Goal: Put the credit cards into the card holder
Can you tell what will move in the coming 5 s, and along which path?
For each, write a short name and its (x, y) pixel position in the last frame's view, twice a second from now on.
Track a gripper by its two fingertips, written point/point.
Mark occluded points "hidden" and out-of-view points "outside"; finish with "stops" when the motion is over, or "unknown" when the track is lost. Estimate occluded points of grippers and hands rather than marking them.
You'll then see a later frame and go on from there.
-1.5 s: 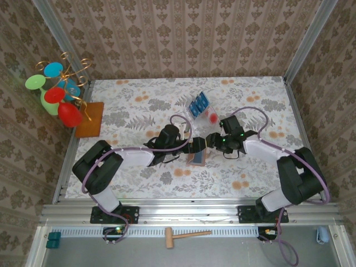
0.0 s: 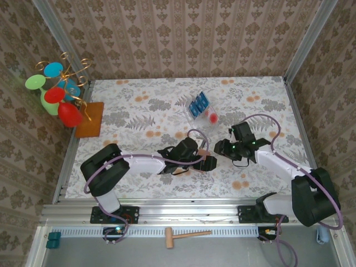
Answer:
brown leather card holder: (201, 159) (198, 159) (195, 159) (193, 159) (191, 159) (190, 158) (190, 157) stops
robot's left gripper: (199, 159)/(215, 162) (196, 160)/(212, 164) (192, 159)/(208, 163) (187, 151)/(203, 154) (166, 136)/(182, 135) (154, 139)/(171, 138) (155, 141)/(171, 141) (155, 142)/(171, 142) (158, 136)/(176, 138) (163, 146)/(180, 151) (165, 151)/(182, 157)
robot's right gripper: (216, 150)/(223, 153) (208, 157)/(214, 159) (208, 158)/(208, 158) (203, 148)/(203, 148) (197, 151)/(197, 151) (186, 160)/(188, 160) (191, 167)/(191, 167) (192, 163)/(192, 163) stops

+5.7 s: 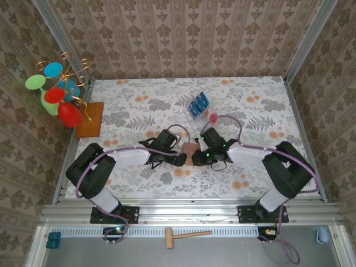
robot's right gripper: (193, 161)/(195, 161) (202, 153)/(208, 154) (201, 154)/(207, 155) (201, 154)/(203, 154) (202, 154)/(202, 154) (198, 152)/(198, 152) (193, 151)/(193, 151) (190, 152)/(190, 152) stops

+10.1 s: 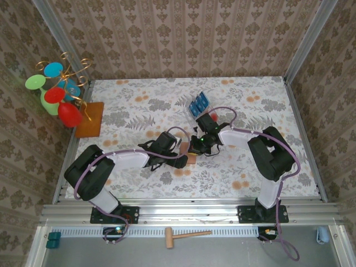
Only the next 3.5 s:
robot's left gripper: (167, 153)/(184, 160) (167, 153)/(184, 160) (168, 153)/(184, 160) (165, 149)/(182, 155) (145, 131)/(164, 133) (109, 130)/(131, 127) (91, 136)/(112, 132) (101, 130)/(121, 129)
robot's right gripper: (189, 152)/(189, 152) (190, 153)/(190, 153) (190, 153)/(190, 153) (182, 139)/(189, 142) (191, 132)/(205, 139) (231, 122)/(249, 129) (253, 127)/(273, 134) (250, 123)/(270, 128)

